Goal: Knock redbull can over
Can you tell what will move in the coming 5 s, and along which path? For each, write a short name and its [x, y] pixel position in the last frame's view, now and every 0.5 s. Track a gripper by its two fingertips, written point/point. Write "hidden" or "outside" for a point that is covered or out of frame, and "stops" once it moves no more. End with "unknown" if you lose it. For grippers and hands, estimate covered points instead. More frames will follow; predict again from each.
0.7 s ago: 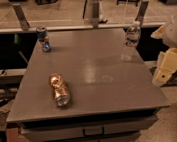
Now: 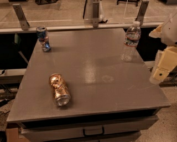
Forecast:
blue and silver Red Bull can: [43, 39] [43, 39] [43, 39] [43, 39] [43, 39] [43, 39] [43, 39] [43, 39] [43, 39] [44, 38] [49, 37]
robot gripper: [154, 81]/[150, 35] [123, 74]/[122, 34] [90, 66]/[94, 31] [88, 65]/[93, 30] [77, 59]/[84, 27] [61, 52]/[71, 23] [47, 47]/[59, 23] [39, 47]/[52, 27] [34, 44]/[43, 31] [34, 39]/[39, 32] [41, 34]/[44, 29]

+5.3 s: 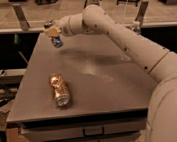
blue and silver Red Bull can: [53, 34] [62, 35] [66, 39] [66, 44] [66, 50] [65, 56] [66, 57] [66, 57] [67, 56] [66, 57] [66, 57]
robot gripper: [45, 32]/[48, 27] [53, 36]/[56, 30] [57, 41]/[59, 35] [58, 47]/[60, 40] [57, 53]/[59, 46] [56, 59]/[58, 52] [54, 63]/[58, 50] [55, 65]/[60, 43] [59, 65]/[68, 37] [72, 62]/[85, 31] [94, 63]/[110, 27]

